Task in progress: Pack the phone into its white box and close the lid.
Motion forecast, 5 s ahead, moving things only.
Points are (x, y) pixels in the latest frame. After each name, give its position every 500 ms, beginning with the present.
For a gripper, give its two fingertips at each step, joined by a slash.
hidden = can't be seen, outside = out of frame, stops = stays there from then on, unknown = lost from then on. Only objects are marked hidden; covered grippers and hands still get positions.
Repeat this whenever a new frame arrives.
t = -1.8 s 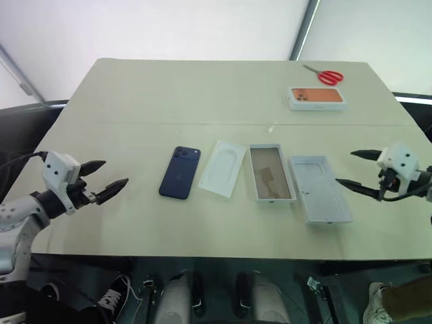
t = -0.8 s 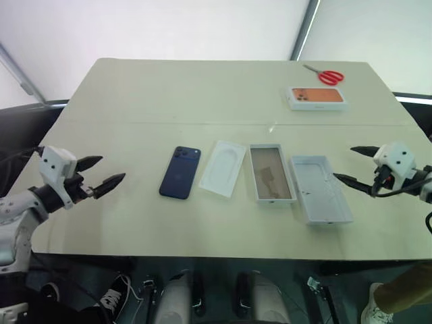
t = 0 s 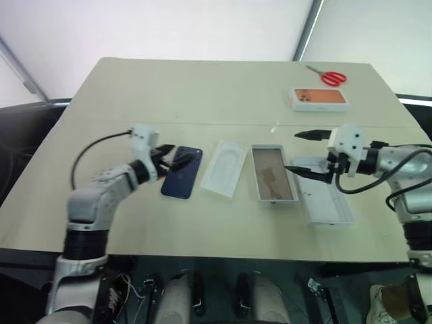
white insert tray: (223, 169) (223, 169) (223, 169) (234, 170) (237, 171) (238, 172) (238, 172) (232, 168) (220, 159) (224, 153) (229, 147)
white box base with brown interior: (273, 173) (276, 174) (276, 174) (277, 174) (277, 174) (277, 174) (277, 174) (278, 175) (279, 175) (264, 175) (250, 175)
left gripper: (175, 145)/(194, 155) (218, 160)/(224, 159) (228, 163)/(234, 158) (224, 168)/(229, 164) (225, 169)/(228, 166) (227, 169)/(230, 167) (229, 169)/(232, 167) (221, 166)/(223, 164) (205, 159)/(207, 157) (209, 154)/(211, 152) (214, 148)/(216, 146)
right gripper: (294, 135)/(283, 167) (290, 142)/(279, 172) (286, 144)/(275, 174) (285, 144)/(274, 174) (284, 143)/(273, 173) (284, 142)/(273, 172) (284, 139)/(272, 169) (281, 151)/(271, 180) (276, 171)/(272, 202) (263, 173)/(260, 205) (250, 175)/(247, 207)

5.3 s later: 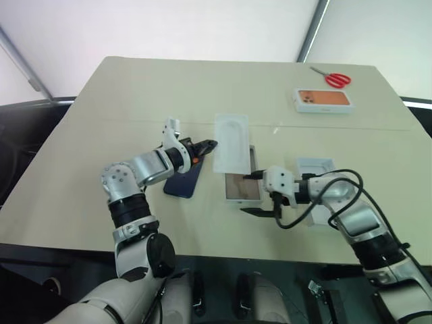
white insert tray: (232, 144) (239, 163) (244, 172) (244, 172) (240, 172) (237, 172) (234, 171) stops
white box base with brown interior: (242, 175) (241, 174) (241, 174) (240, 174) (237, 173) (235, 173) stops
left gripper: (216, 144)/(218, 142) (223, 162)/(225, 160) (217, 165)/(232, 154) (199, 143)/(210, 141) (178, 142)/(199, 151) (178, 143)/(199, 152) (178, 144)/(200, 153) (177, 143)/(199, 152) (173, 146)/(192, 152) (161, 158)/(172, 154) (163, 169)/(175, 163)
right gripper: (242, 177)/(240, 209) (282, 159)/(277, 188) (270, 152)/(263, 175) (247, 158)/(245, 163) (235, 166)/(234, 168) (236, 159)/(235, 161) (236, 152)/(236, 154) (231, 164)/(230, 166) (231, 162)/(230, 164) (210, 157)/(210, 159) (192, 169)/(191, 171)

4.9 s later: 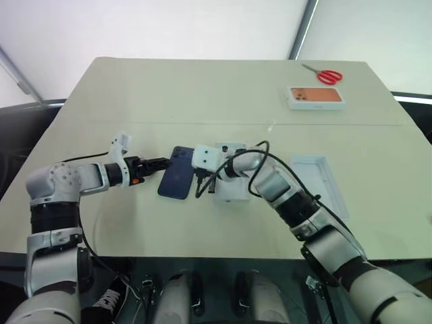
dark blue phone: (180, 173) (180, 172) (180, 171) (180, 172) (179, 171) (173, 160) (175, 161) (176, 160) (172, 148) (184, 137) (210, 146)
white insert tray: (233, 171) (233, 171) (233, 171) (233, 171) (233, 171) (230, 171) (230, 171) (226, 169) (216, 156) stops
white box base with brown interior: (233, 173) (233, 173) (233, 173) (233, 173) (233, 173) (230, 173) (230, 173) (226, 171) (216, 158) stops
left gripper: (160, 168)/(172, 162) (169, 172)/(182, 163) (177, 174)/(190, 163) (181, 176)/(185, 173) (179, 176)/(182, 173) (173, 165)/(177, 162) (174, 167)/(177, 164) (174, 166)/(178, 163) (171, 153)/(175, 150) (185, 143)/(188, 140) (210, 152)/(213, 149)
right gripper: (193, 168)/(192, 170) (192, 170)/(192, 172) (193, 171)/(192, 173) (193, 172)/(192, 174) (196, 158)/(194, 161) (222, 179)/(221, 197) (225, 188)/(226, 207) (225, 189)/(225, 199) (212, 175)/(209, 183) (223, 158)/(217, 177) (246, 142)/(238, 159)

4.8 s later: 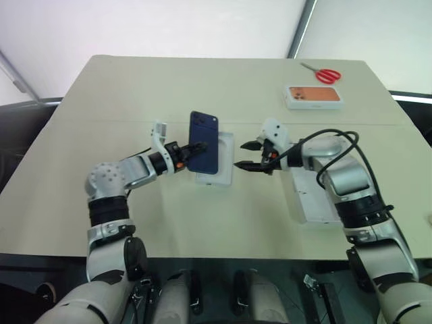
dark blue phone: (203, 142) (219, 152) (217, 154) (217, 156) (217, 157) (220, 158) (238, 162) (267, 172) (279, 175) (278, 174) (274, 173)
white box base with brown interior: (216, 159) (217, 159) (217, 159) (217, 159) (217, 159) (220, 159) (238, 164) (268, 173) (280, 176) (279, 176) (275, 174)
white box lid with blue phone picture: (319, 190) (319, 190) (319, 190) (319, 190) (319, 190) (319, 190) (323, 191) (333, 194) (338, 196) (345, 196) (347, 194)
left gripper: (204, 148)/(207, 145) (218, 157)/(221, 155) (213, 160)/(228, 144) (206, 154)/(218, 143) (194, 150)/(201, 144) (197, 157)/(200, 154) (219, 166)/(221, 163) (247, 175)/(249, 173) (259, 177)/(261, 175) (241, 167)/(243, 165) (214, 152)/(222, 156)
right gripper: (240, 146)/(234, 163) (254, 136)/(245, 151) (255, 138)/(246, 153) (251, 141)/(243, 157) (247, 146)/(241, 156) (242, 156)/(240, 160) (257, 165)/(255, 167) (286, 173)/(286, 176) (299, 178)/(298, 181) (303, 182)/(302, 184) (307, 176)/(303, 183)

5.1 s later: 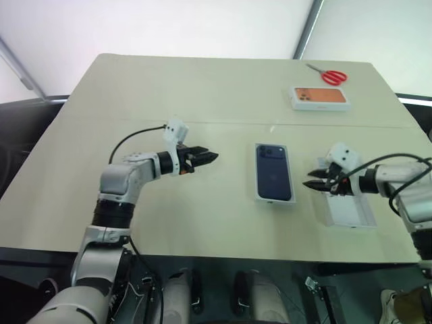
white box lid with blue phone picture: (346, 193) (346, 193) (346, 193) (346, 193) (326, 163) (273, 135) (244, 146) (255, 156) (265, 167) (267, 170) (273, 172)
left gripper: (209, 149)/(219, 155) (198, 143)/(211, 164) (200, 149)/(209, 180) (200, 148)/(212, 177) (199, 145)/(213, 172) (197, 139)/(213, 161) (205, 141)/(219, 156) (227, 151)/(236, 158) (249, 161)/(253, 160) (244, 162)/(246, 161) (246, 168)/(248, 167)
right gripper: (307, 173)/(302, 183) (335, 169)/(315, 184) (323, 193)/(311, 196) (319, 191)/(314, 191) (306, 161)/(303, 161) (264, 134)/(262, 132) (243, 136)/(240, 133) (262, 135)/(258, 130) (282, 134)/(276, 127) (292, 144)/(290, 141) (291, 156)/(290, 156)

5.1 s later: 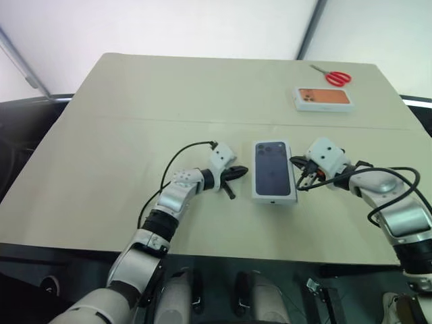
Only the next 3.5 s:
left gripper: (247, 170)/(249, 169) (253, 170)/(255, 169) (256, 169)/(259, 168) (259, 168)/(261, 167) (263, 159)/(265, 158) (266, 165)/(268, 164) (251, 183)/(255, 188) (196, 136)/(211, 155)
right gripper: (291, 158)/(290, 159) (295, 158)/(293, 160) (299, 158)/(297, 160) (302, 160)/(301, 161) (291, 153)/(289, 155) (285, 163)/(283, 164) (284, 187)/(280, 193) (283, 142)/(268, 164)

